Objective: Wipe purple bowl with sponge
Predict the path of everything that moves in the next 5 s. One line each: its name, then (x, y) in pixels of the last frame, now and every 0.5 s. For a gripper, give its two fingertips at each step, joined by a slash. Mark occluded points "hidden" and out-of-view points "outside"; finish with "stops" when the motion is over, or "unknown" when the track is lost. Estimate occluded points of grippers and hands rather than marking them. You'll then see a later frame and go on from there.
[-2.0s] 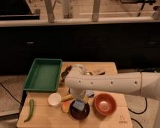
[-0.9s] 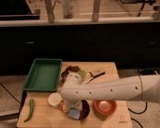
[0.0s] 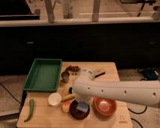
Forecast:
blue sponge: (83, 106) (75, 104) (75, 113) (83, 112) (84, 107) (80, 108) (76, 114) (83, 114) (83, 106) (76, 105) (75, 107)
robot's right gripper: (82, 103)/(81, 103) (74, 101)/(73, 101) (73, 110)/(72, 110) (84, 111)/(83, 111) (85, 102)/(84, 102) (75, 103)/(73, 103) (74, 112)/(73, 112) (82, 112)/(81, 112) (83, 103)/(82, 102) (74, 103)/(73, 103) (74, 105)/(73, 105)

